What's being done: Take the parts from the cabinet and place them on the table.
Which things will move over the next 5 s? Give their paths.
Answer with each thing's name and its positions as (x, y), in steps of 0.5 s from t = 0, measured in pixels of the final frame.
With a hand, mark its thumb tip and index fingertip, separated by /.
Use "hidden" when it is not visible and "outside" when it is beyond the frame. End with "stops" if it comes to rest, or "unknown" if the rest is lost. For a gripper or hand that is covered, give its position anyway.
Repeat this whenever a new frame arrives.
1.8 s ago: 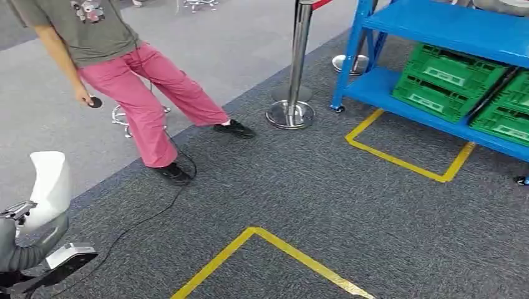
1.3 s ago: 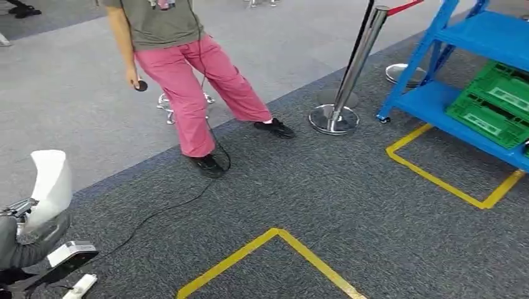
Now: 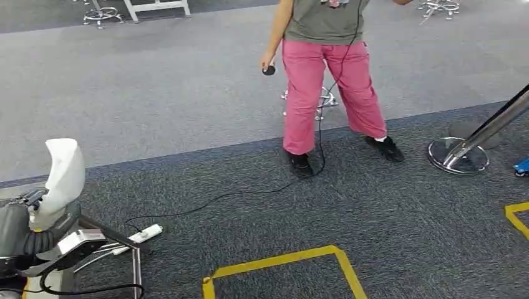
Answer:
white curved plastic part: (62, 182) (65, 180) (65, 182) (41, 196) (41, 192) (50, 187) (56, 184) stops
left robot hand: (77, 204)/(46, 192) (79, 202)/(50, 189) (80, 204)/(52, 191) (59, 218)/(31, 206) (59, 215)/(30, 203) (66, 210)/(38, 197) (71, 208)/(44, 195) (70, 210)/(44, 196) stops

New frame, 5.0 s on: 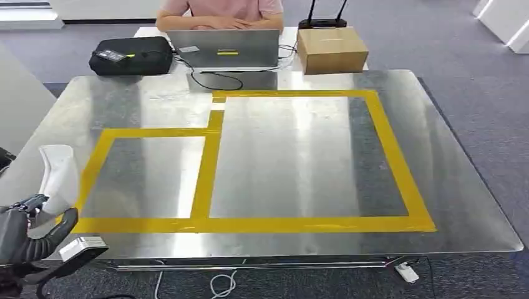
white curved plastic part: (57, 186) (58, 188) (79, 187) (160, 190) (185, 195) (179, 194) (164, 189) (151, 188) (144, 188) stops
left robot hand: (74, 211)/(47, 197) (75, 213)/(50, 200) (93, 216)/(72, 203) (162, 229)/(156, 215) (187, 231)/(186, 217) (181, 231)/(185, 217) (166, 229)/(174, 216) (158, 228)/(164, 216) (154, 228)/(159, 216) stops

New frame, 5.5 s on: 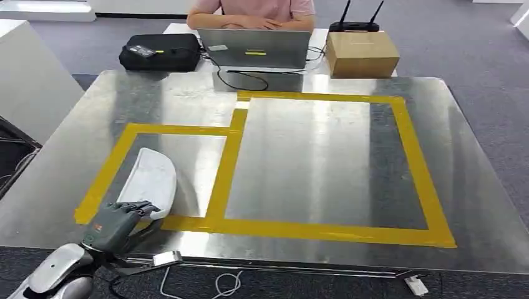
white curved plastic part: (148, 187) (150, 187) (166, 192) (167, 193) (172, 192) (170, 191) (166, 190) (162, 189) (166, 177) (174, 160) (172, 141)
left robot hand: (160, 221)/(160, 210) (163, 221)/(163, 211) (176, 233)/(172, 192) (179, 236)/(170, 188) (178, 236)/(170, 188) (178, 235)/(171, 186) (180, 232)/(171, 184) (182, 229)/(172, 182) (180, 229)/(172, 181) (175, 228)/(166, 181) (154, 225)/(139, 184)

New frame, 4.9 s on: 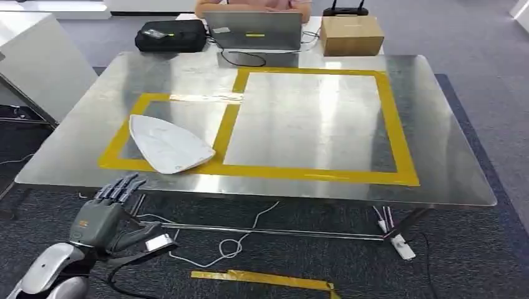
white curved plastic part: (168, 145) (189, 126) (189, 109) (196, 95) (202, 81) (216, 65) (216, 54) (220, 37) (219, 31) (226, 18) (227, 12)
left robot hand: (160, 224)/(145, 181) (130, 228)/(111, 194) (123, 255)/(98, 235) outside outside outside outside outside outside outside outside

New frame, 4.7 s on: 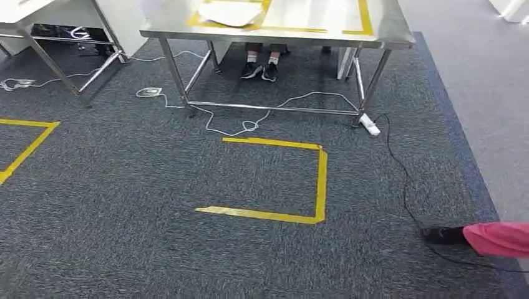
white curved plastic part: (230, 13) (226, 12) (230, 8) (231, 7) (231, 7) (250, 6) (299, 5) (370, 9) (448, 15) (509, 27) hidden

